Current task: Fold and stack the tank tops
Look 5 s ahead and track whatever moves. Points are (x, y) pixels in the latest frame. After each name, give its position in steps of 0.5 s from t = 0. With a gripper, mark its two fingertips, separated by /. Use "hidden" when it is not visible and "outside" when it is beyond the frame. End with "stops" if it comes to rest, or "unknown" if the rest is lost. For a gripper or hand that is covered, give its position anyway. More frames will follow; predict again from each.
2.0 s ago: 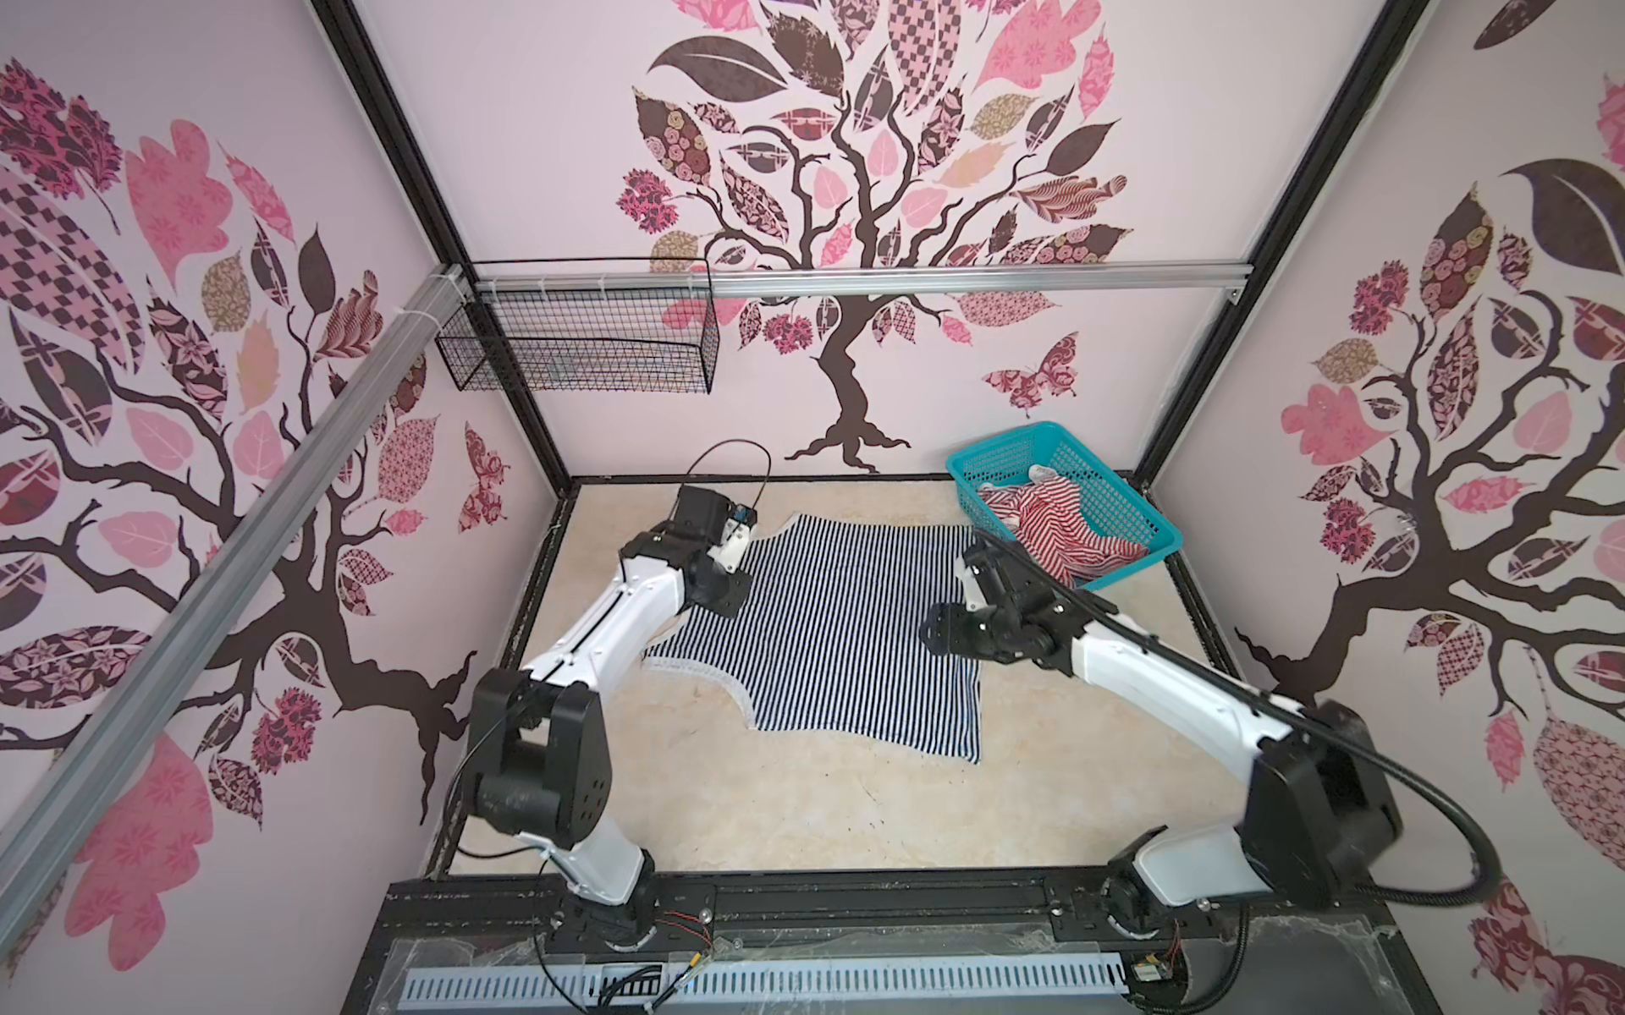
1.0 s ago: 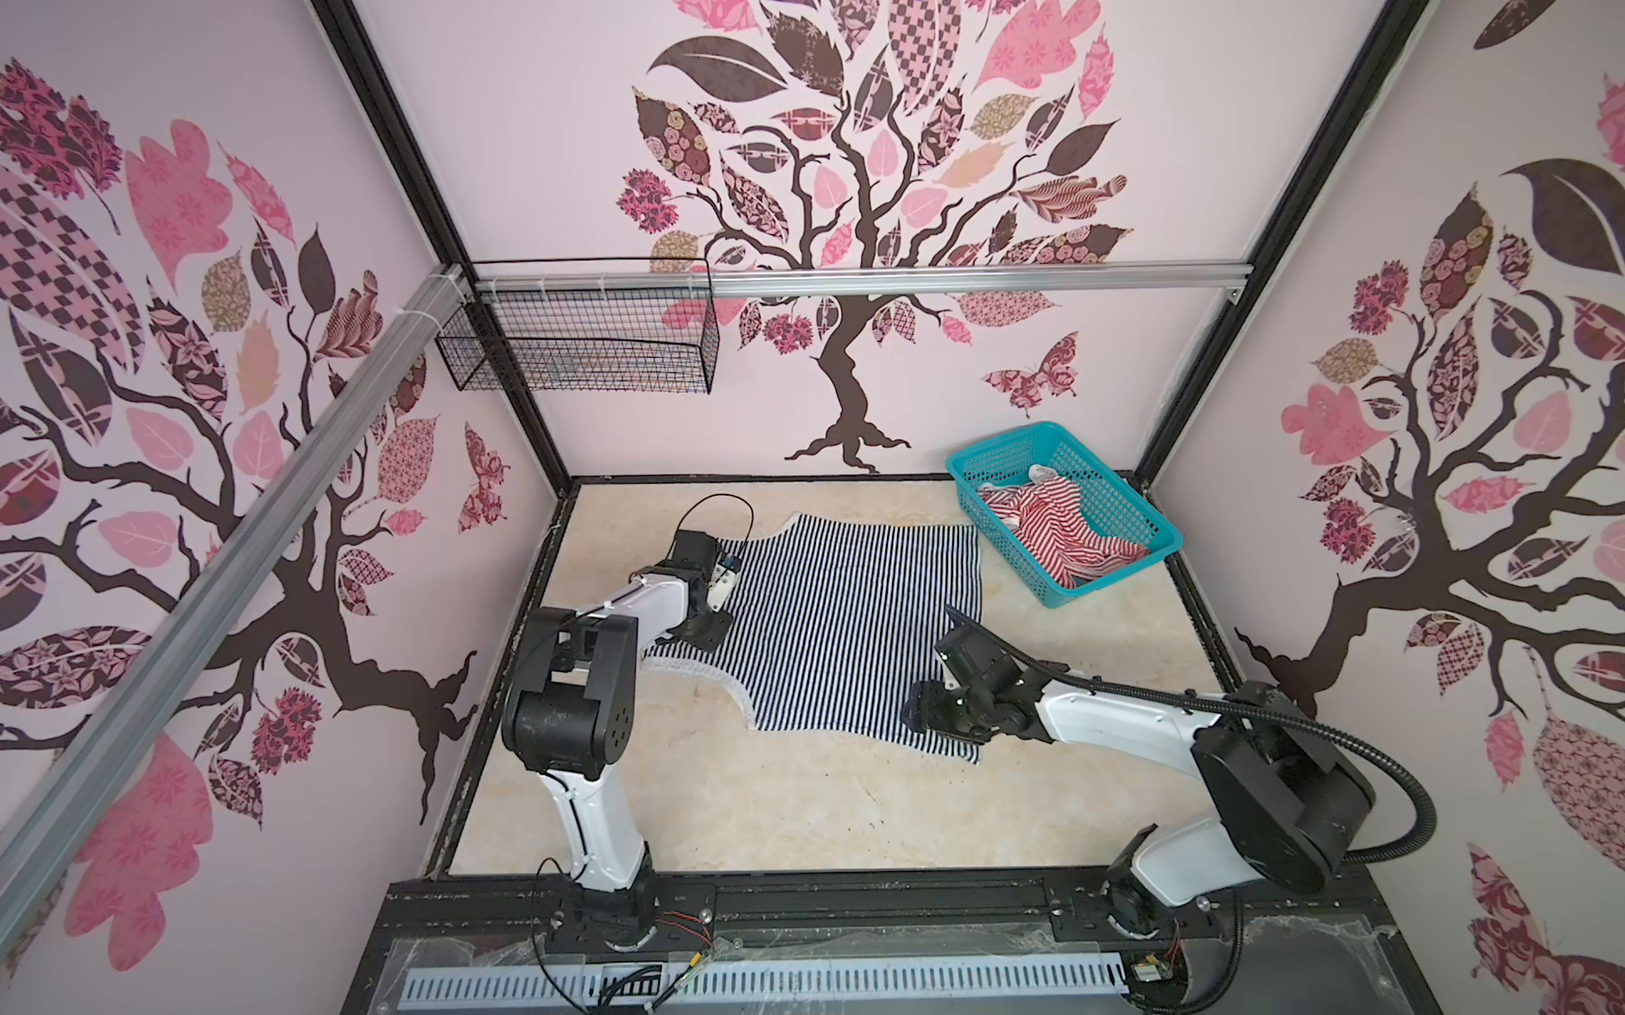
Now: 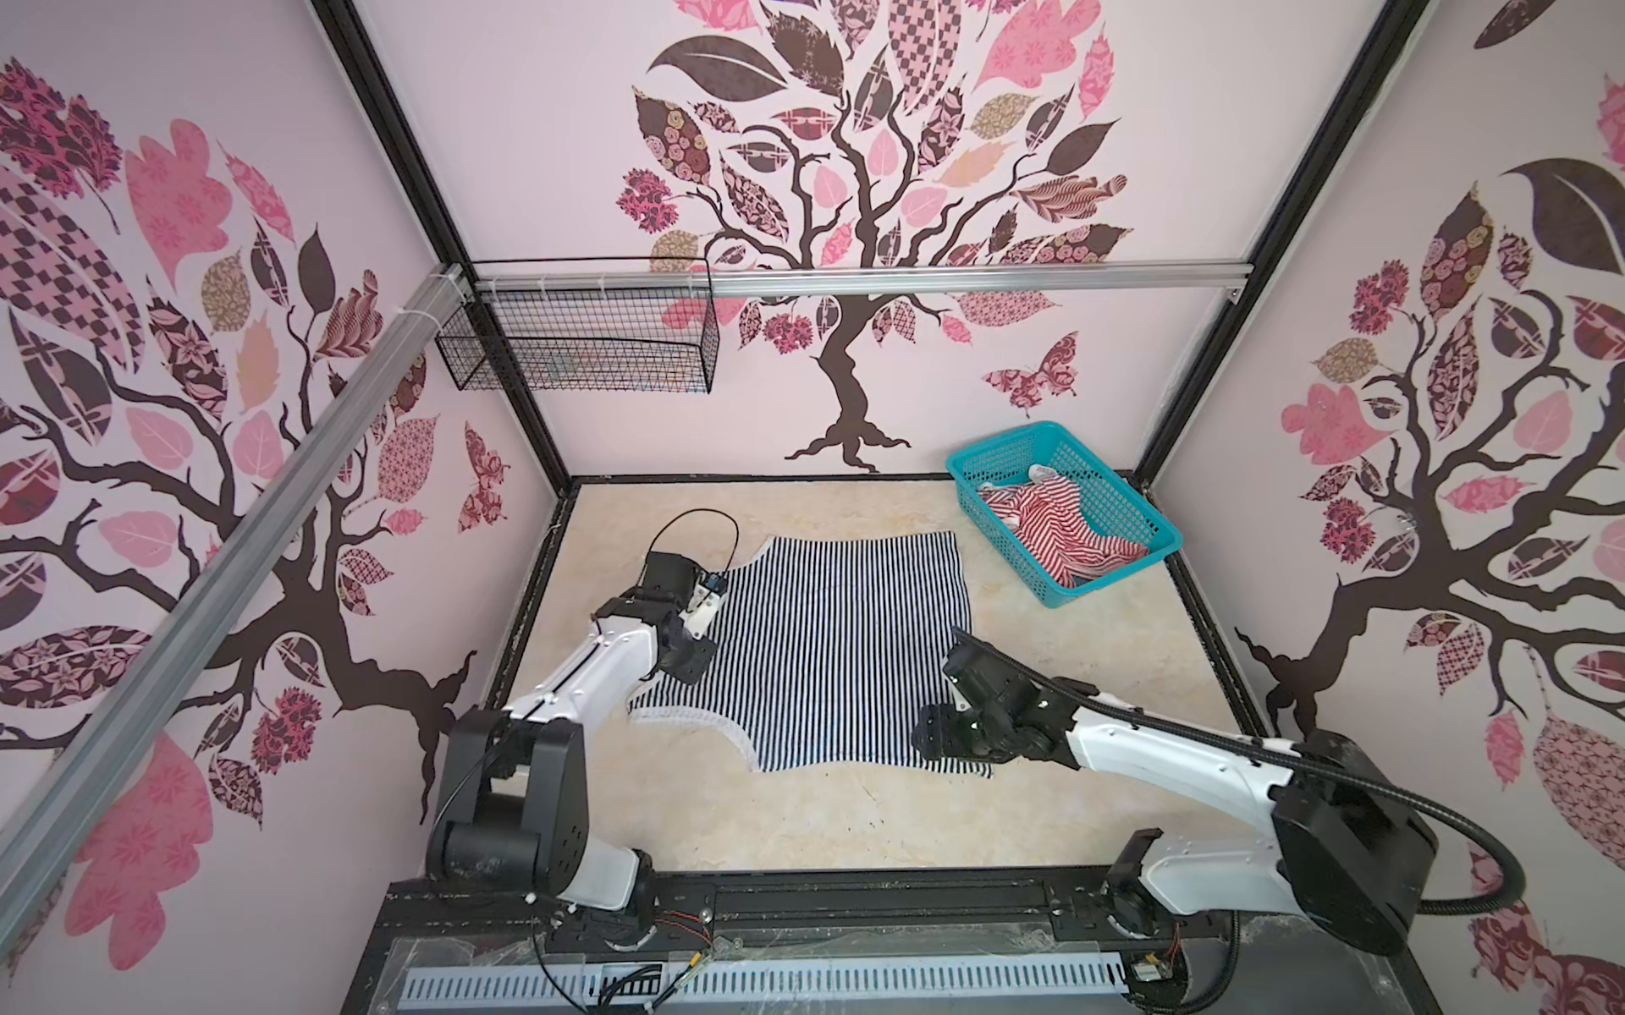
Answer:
left gripper: (681, 683)/(698, 675) (722, 742)/(743, 729) (726, 784)/(749, 771) (727, 787)/(750, 774) (729, 792)/(753, 779) (732, 799)/(754, 789) (737, 799)/(753, 792) (739, 797)/(749, 792) (733, 807)/(743, 802) (735, 797)/(745, 792) (738, 756)/(748, 751)
right gripper: (919, 756)/(922, 733) (963, 758)/(965, 733) (985, 792)/(985, 769) (979, 788)/(979, 765) (977, 785)/(977, 763) (973, 779)/(973, 761) (972, 775)/(972, 763) (978, 776)/(978, 769) (990, 793)/(990, 786) (991, 781)/(991, 773) (980, 744)/(980, 736)

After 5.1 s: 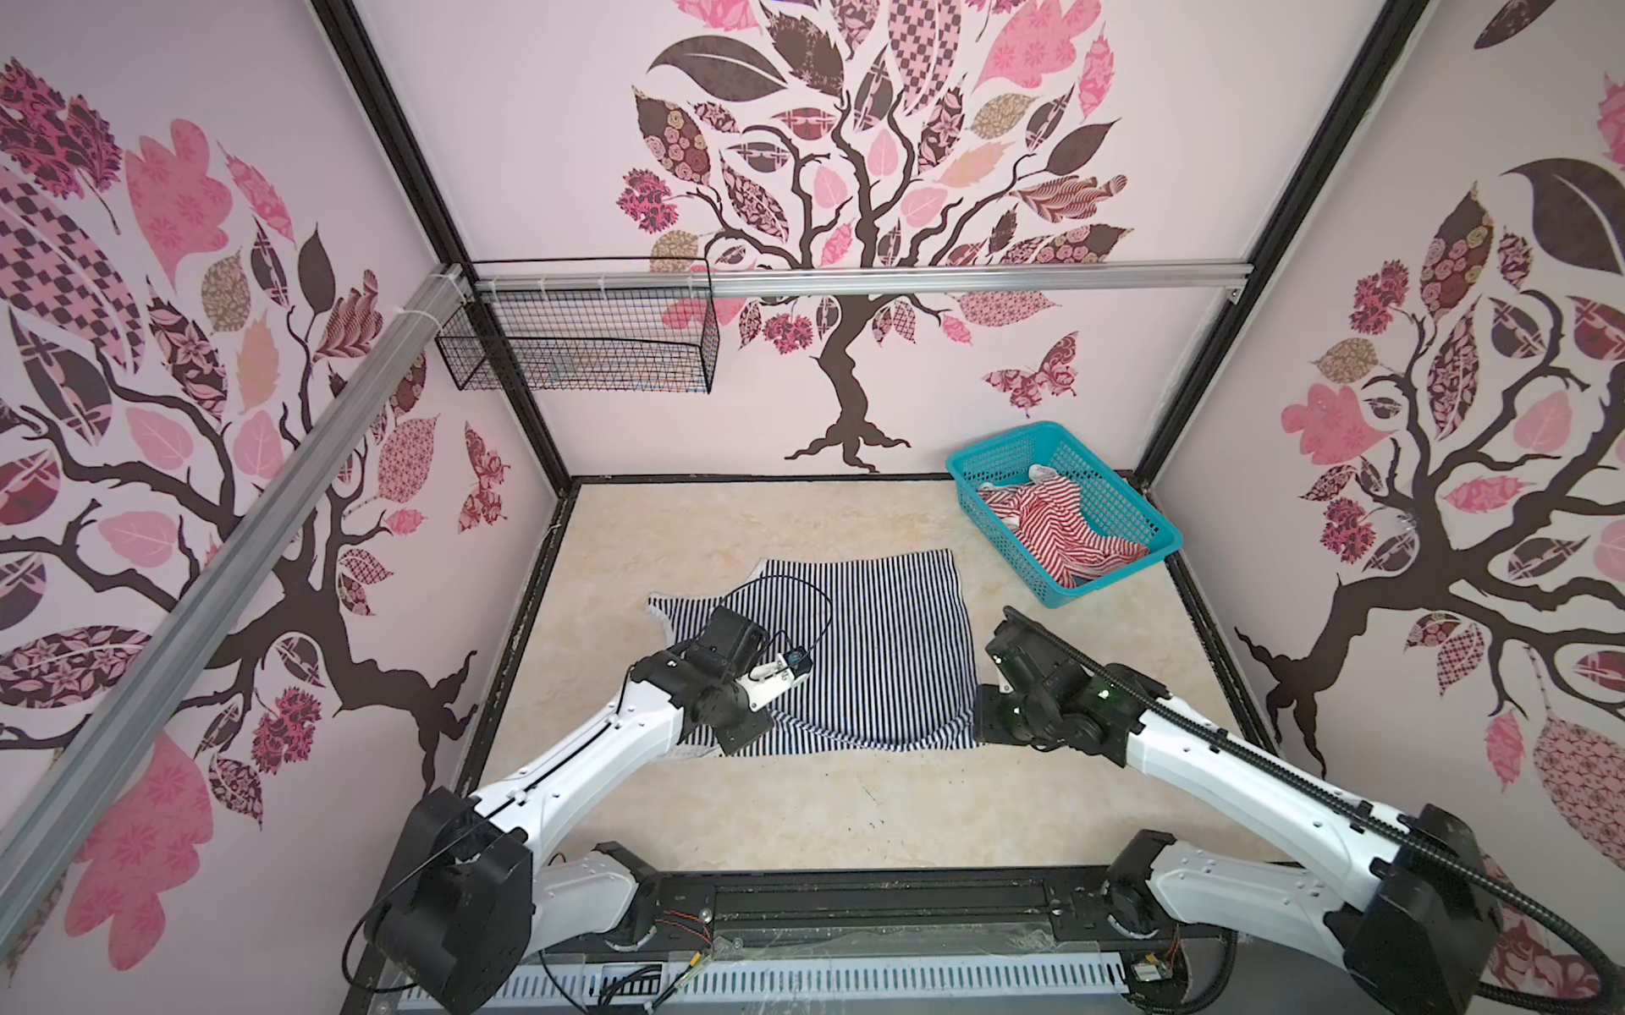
left gripper: (739, 746)/(749, 741) (749, 713)/(759, 708) (755, 695)/(765, 690) (750, 685)/(764, 677) (711, 692)/(731, 679) (640, 728)/(660, 716) (638, 738)/(654, 727) (632, 727)/(642, 722) (630, 720)/(640, 715) (626, 722)/(636, 717) (632, 707)/(647, 698)
right gripper: (978, 736)/(978, 728) (970, 691)/(970, 684) (954, 671)/(954, 663) (950, 665)/(950, 652) (955, 684)/(955, 663) (967, 731)/(967, 708) (960, 728)/(960, 710) (956, 721)/(956, 711) (963, 722)/(963, 712) (963, 731)/(963, 721) (935, 708)/(935, 691)

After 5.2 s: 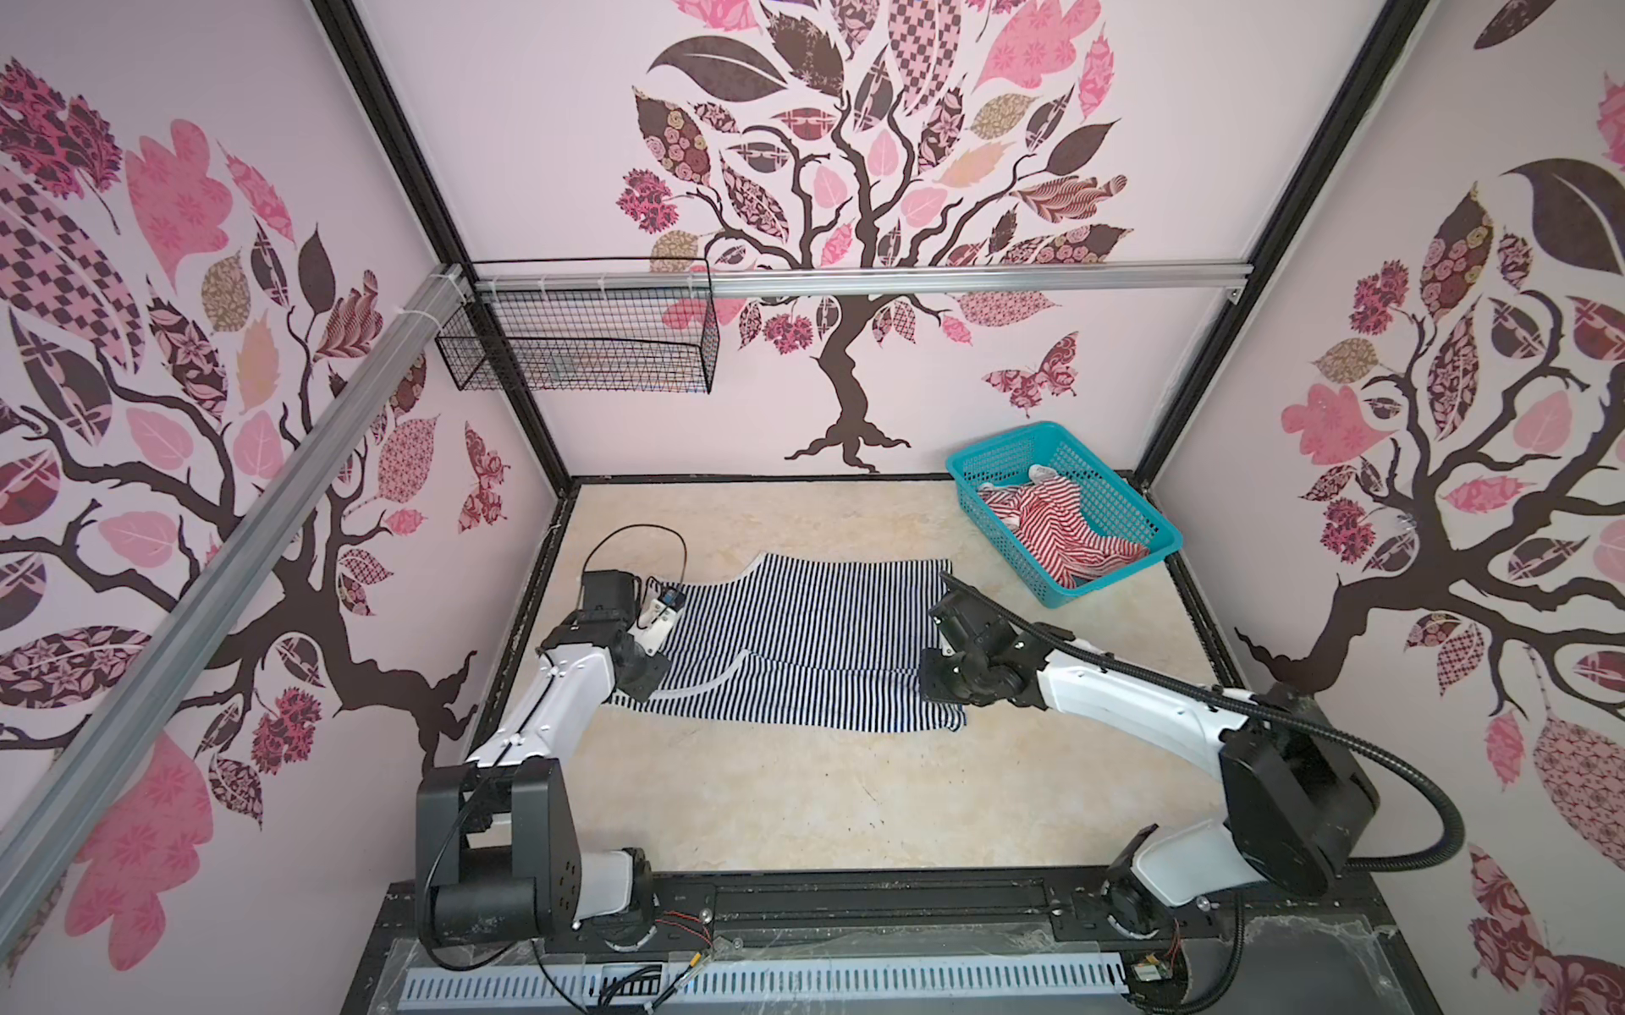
navy and white striped tank top: (805, 645) (803, 653) (802, 660) (802, 660) (802, 660) (802, 660) (802, 660) (804, 662) (808, 670) (812, 678) (815, 683)
left gripper: (635, 700)/(653, 690) (643, 726)/(659, 716) (645, 736)/(660, 726) (654, 722)/(671, 712) (658, 735)/(674, 725) (660, 743)/(675, 733) (658, 743)/(674, 733) (658, 746)/(673, 736) (660, 755)/(675, 745) (662, 763)/(677, 753) (665, 741)/(682, 731)
right gripper: (924, 698)/(924, 678) (935, 727)/(935, 710) (932, 710)/(932, 690) (934, 709)/(934, 690) (934, 704)/(934, 690) (935, 697)/(935, 687) (938, 689)/(938, 678) (939, 691)/(939, 680) (936, 715)/(936, 703) (933, 740)/(933, 726) (921, 733)/(921, 713)

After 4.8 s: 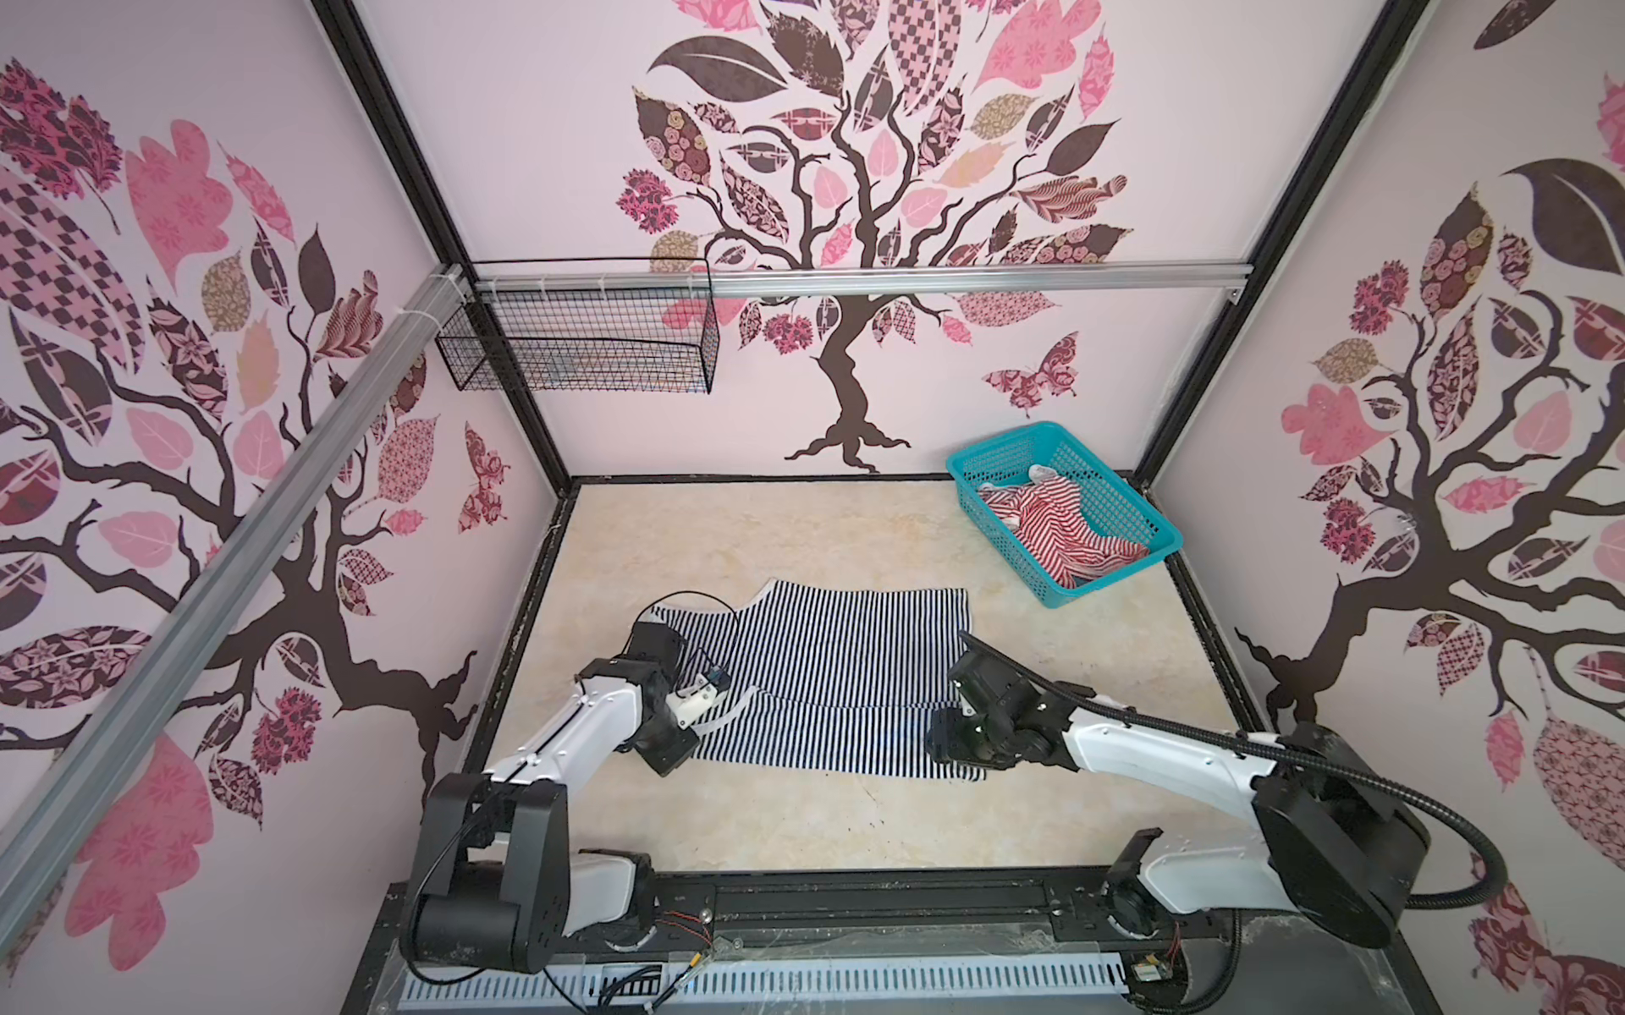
left gripper: (663, 769)/(678, 759) (706, 651)/(724, 640) (749, 591)/(767, 582) (762, 592)/(777, 584) (770, 591)/(781, 585) (773, 587)/(783, 582) (768, 590)/(778, 585) (761, 597)/(771, 592) (750, 619)/(760, 614) (747, 657)/(757, 652) (739, 672)/(753, 666)
right gripper: (932, 756)/(932, 741) (931, 655)/(931, 635) (936, 605)/(936, 586) (941, 601)/(941, 588) (941, 597)/(941, 589) (939, 596)/(939, 589) (946, 604)/(946, 596) (957, 617)/(957, 609) (966, 641)/(966, 633) (965, 671)/(965, 664) (963, 678)/(963, 670)

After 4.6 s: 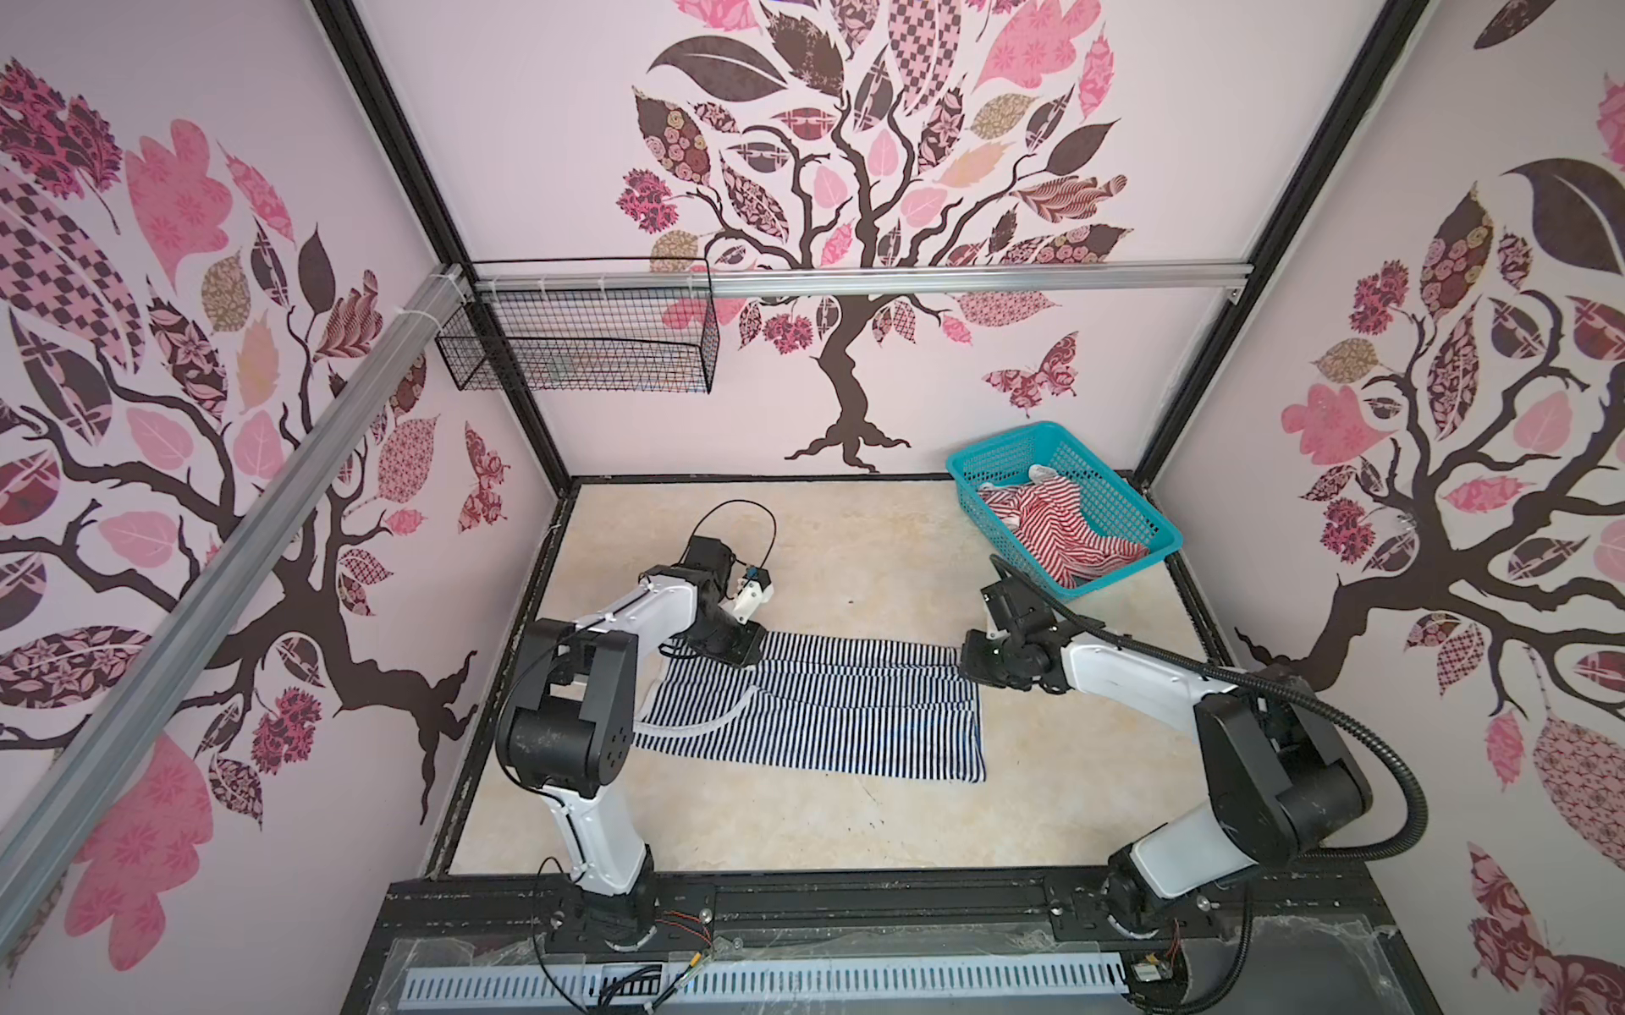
left gripper: (747, 665)/(757, 660) (738, 674)/(752, 667) (736, 675)/(753, 668) (740, 672)/(756, 664) (703, 656)/(718, 649) (658, 616)/(672, 609) (654, 617)/(664, 612) (646, 630)/(656, 625) (638, 644)/(648, 639) (636, 654)/(647, 649) (655, 654)/(667, 647)
right gripper: (965, 678)/(965, 670) (962, 678)/(962, 670) (953, 682)/(953, 675) (944, 698)/(944, 690) (945, 699)/(945, 692) (933, 692)/(933, 684) (930, 696)/(930, 689) (933, 700)/(933, 693) stops

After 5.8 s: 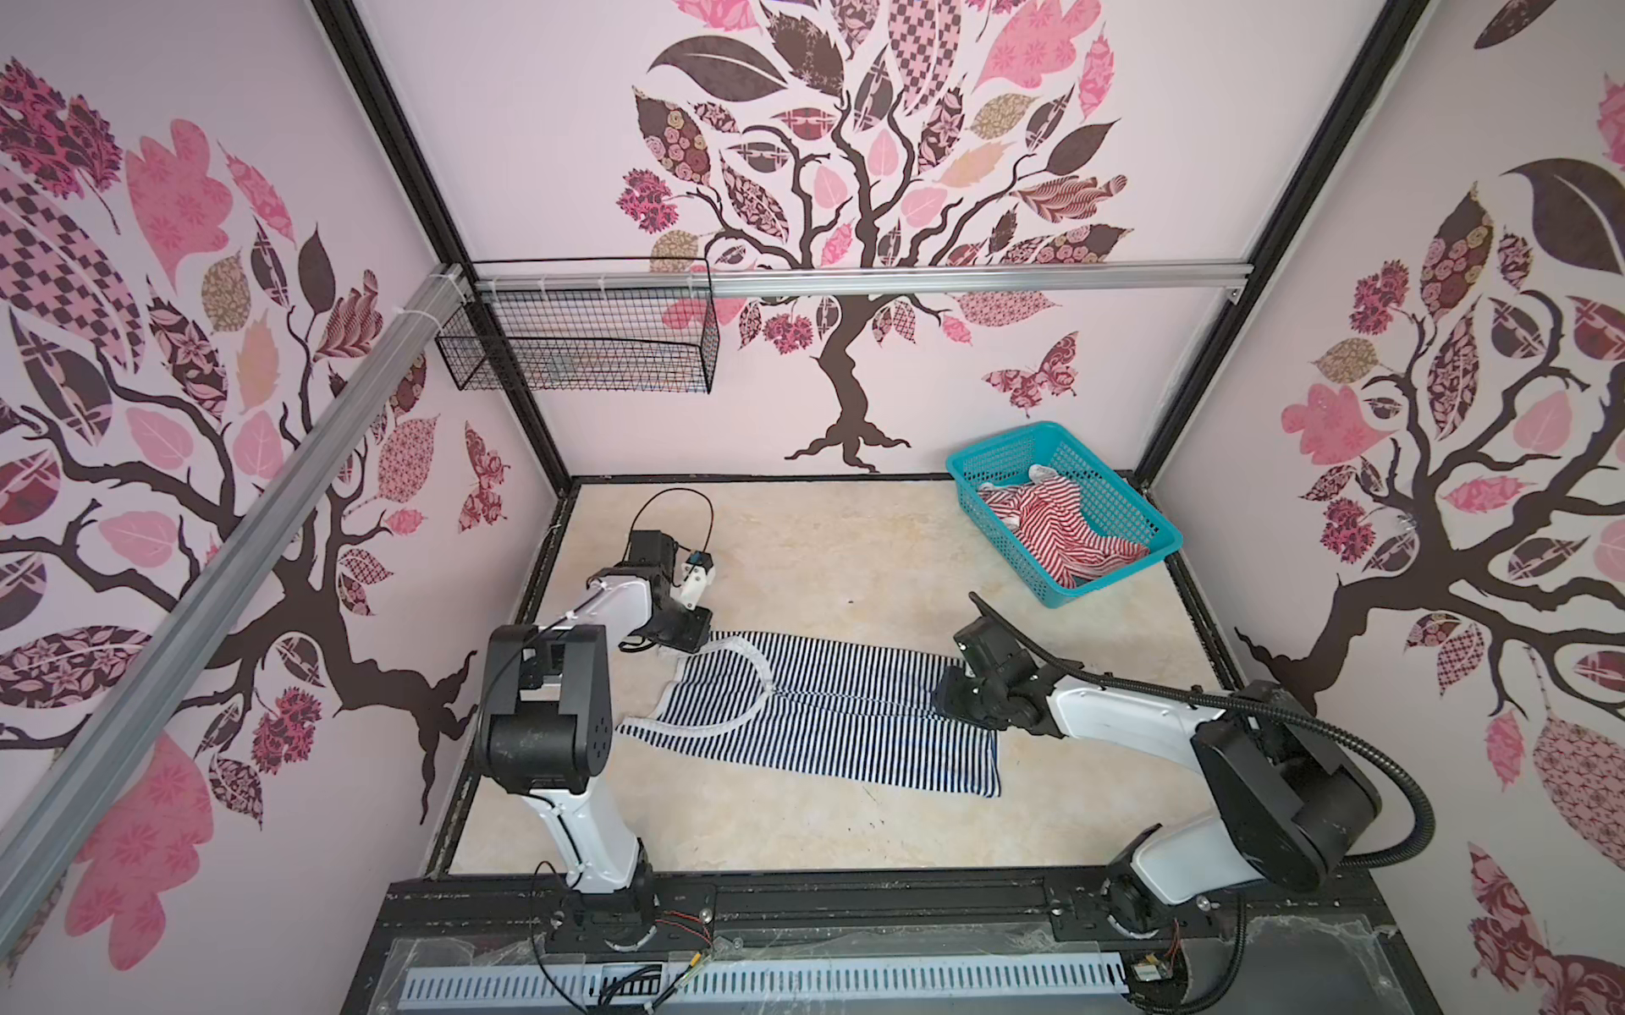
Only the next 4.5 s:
navy and white striped tank top: (823, 710) (808, 706) (794, 702) (780, 698) stops
left gripper: (686, 652)/(701, 645) (719, 619)/(735, 611) (752, 586)/(769, 577) (785, 553)/(802, 543) (759, 551)/(777, 541) (770, 549)/(788, 538) (766, 552)/(784, 542) (730, 563)/(748, 555) (707, 569)/(725, 561) (690, 572)/(708, 564)
right gripper: (939, 708)/(939, 700) (916, 723)/(917, 716) (892, 738)/(894, 731) (868, 754)/(871, 746) (851, 760)/(854, 752) stops

